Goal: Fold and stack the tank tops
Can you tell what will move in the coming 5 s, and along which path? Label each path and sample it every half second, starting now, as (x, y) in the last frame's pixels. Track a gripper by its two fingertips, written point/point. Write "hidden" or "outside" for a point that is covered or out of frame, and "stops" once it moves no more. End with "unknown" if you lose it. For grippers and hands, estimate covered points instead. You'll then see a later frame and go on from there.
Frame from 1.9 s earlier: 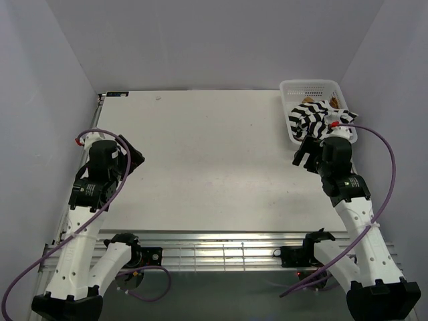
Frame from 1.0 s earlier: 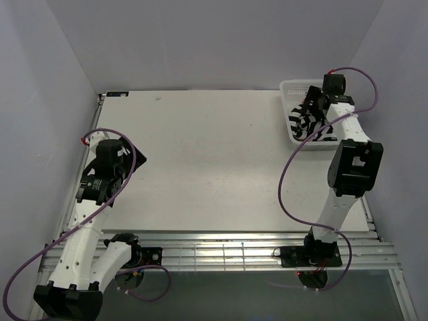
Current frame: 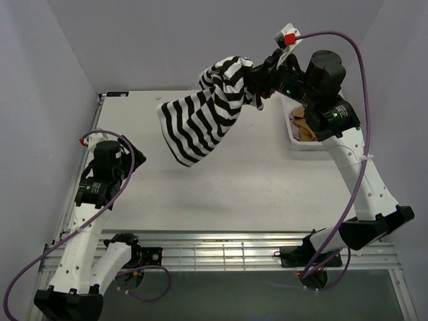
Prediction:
black and white striped tank top: (209, 110) (224, 186) (229, 207) (229, 207) (228, 208) (220, 183) (221, 143) (219, 158) (209, 170) (208, 162) (208, 162)
robot's left gripper: (122, 168)/(140, 153) (131, 181)/(149, 166) (167, 217)/(182, 205) (175, 234)/(194, 227) (188, 233)/(189, 233) (188, 200)/(188, 200) (152, 143)/(152, 143) (116, 132)/(116, 132) (141, 153)/(156, 140) (153, 164)/(170, 151) (175, 219)/(193, 207)
robot's right gripper: (241, 74)/(243, 72) (262, 155)/(283, 153) (240, 155)/(259, 147) (197, 160)/(211, 147) (203, 170)/(214, 159) (213, 151)/(213, 150) (294, 94)/(294, 94) (331, 104)/(332, 104) (264, 139)/(274, 138) (262, 141)/(283, 141) (272, 166)/(293, 168)

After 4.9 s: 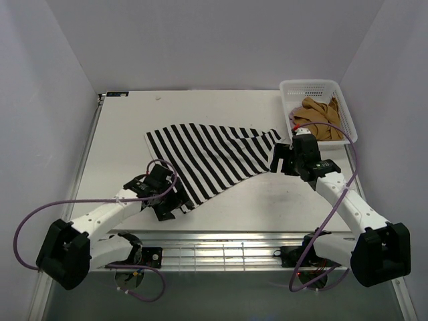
black and white striped tank top: (208, 162) (208, 162) (207, 161) (204, 161) (200, 164) (200, 165) (200, 163) (210, 147) (211, 118) (206, 93) (212, 145)
robot's left gripper: (175, 216)/(193, 204) (181, 215)/(194, 207) (191, 206)/(191, 206) (172, 205)/(172, 205) (160, 204)/(160, 204) (160, 201)/(160, 201) (161, 195)/(161, 195) (147, 133)/(147, 133) (145, 91)/(145, 91) (122, 63)/(122, 63) (140, 184)/(151, 172)
robot's right gripper: (272, 166)/(292, 168) (273, 166)/(294, 169) (274, 167)/(294, 170) (267, 168)/(286, 169) (267, 168)/(287, 168) (267, 165)/(279, 165) (270, 162)/(271, 162) (297, 117)/(297, 117) (299, 91)/(300, 91) (289, 64)/(289, 64) (272, 172)/(283, 171)

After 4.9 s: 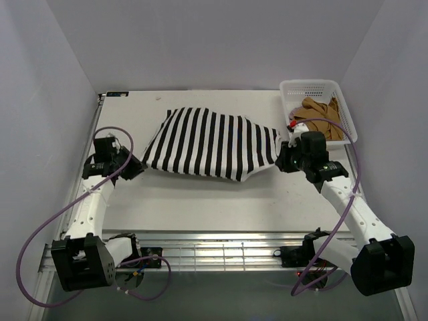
black and white striped tank top: (211, 144) (213, 155) (213, 162) (213, 162) (213, 163) (212, 163) (212, 163) (211, 162) (211, 158) (211, 156) (211, 153)
robot's left gripper: (143, 169)/(146, 165) (137, 178)/(151, 162) (149, 195)/(164, 180) (142, 215)/(155, 200) (144, 210)/(152, 201) (151, 201)/(151, 201) (150, 201)/(150, 201) (148, 194)/(148, 194) (149, 179)/(149, 179) (151, 167)/(151, 167) (153, 155)/(153, 155)
robot's right gripper: (276, 162)/(280, 161) (267, 174)/(286, 173) (240, 194)/(258, 184) (234, 204)/(251, 192) (234, 205)/(250, 193) (232, 216)/(247, 199) (237, 215)/(243, 207) (240, 205)/(240, 205) (240, 191)/(240, 191) (245, 177)/(245, 177) (245, 167)/(245, 167)

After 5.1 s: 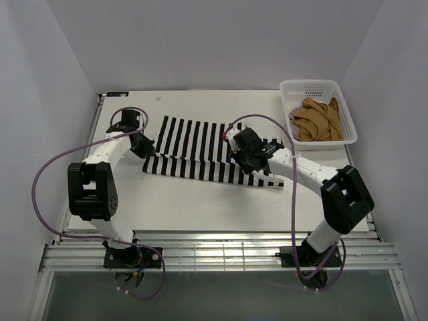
black and white striped tank top: (211, 152) (212, 152) (212, 152) (213, 154) (213, 166) stops
robot's left gripper: (153, 154)/(153, 154) (157, 156)/(158, 154) (150, 148)/(164, 132) (159, 166)/(173, 151) (155, 190)/(169, 174) (149, 177)/(165, 161) (143, 138)/(159, 127) (145, 143)/(159, 135) (148, 141)/(155, 136) (153, 139)/(153, 139) (152, 140)/(152, 140)
robot's right gripper: (245, 167)/(245, 166) (246, 166)/(247, 165) (239, 159)/(258, 149) (230, 181)/(246, 173) (234, 194)/(250, 188) (235, 184)/(252, 177) (233, 136)/(251, 131) (236, 133)/(254, 128) (236, 136)/(253, 131) (232, 132)/(249, 127) (230, 130)/(247, 125)

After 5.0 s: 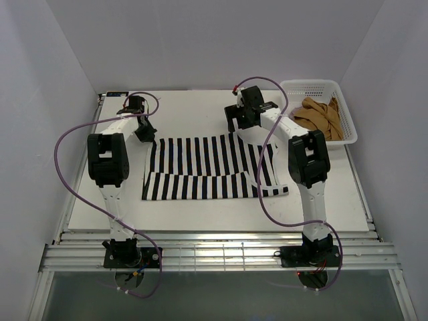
black and white striped tank top: (213, 168) (213, 168) (213, 168) (213, 169) (214, 172) (214, 176) stops
robot's left gripper: (152, 140)/(152, 140) (153, 140)/(153, 140) (153, 140)/(153, 140) (148, 140)/(148, 140) (151, 144)/(151, 144) (153, 150)/(153, 150) (153, 153)/(153, 153) (148, 161)/(155, 158) (139, 149)/(157, 140) (162, 162)/(179, 153) (156, 169)/(172, 158)
robot's right gripper: (230, 130)/(247, 125) (233, 132)/(244, 130) (236, 131)/(237, 131) (240, 134)/(240, 134) (244, 143)/(244, 143) (246, 154)/(247, 153) (246, 165)/(246, 165) (246, 171)/(248, 170) (243, 162)/(260, 155) (247, 156)/(264, 154) (243, 153)/(259, 152)

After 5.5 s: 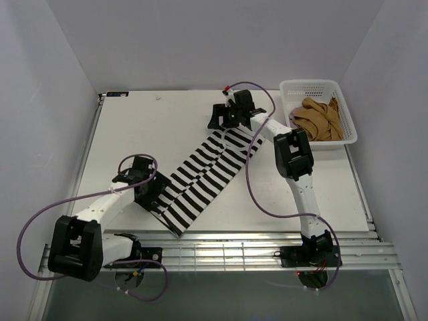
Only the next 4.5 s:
black and white striped tank top: (204, 177) (202, 179) (200, 181) (202, 178) (217, 153) (217, 152) (217, 152) (217, 153) (216, 156) (215, 158)
robot's left gripper: (158, 205)/(171, 187) (169, 216)/(181, 198) (171, 198)/(186, 181) (167, 189)/(185, 176) (170, 194)/(190, 183) (179, 199)/(198, 191) (186, 202)/(194, 198) (195, 200)/(195, 200) (192, 208)/(192, 208) (192, 209)/(192, 209)
robot's right gripper: (209, 128)/(222, 126) (199, 131)/(214, 129) (219, 151)/(236, 147) (219, 163)/(236, 160) (222, 132)/(236, 128) (228, 126)/(245, 119) (245, 180)/(262, 177) (244, 202)/(260, 200) (236, 204)/(254, 207) (228, 207)/(244, 210)

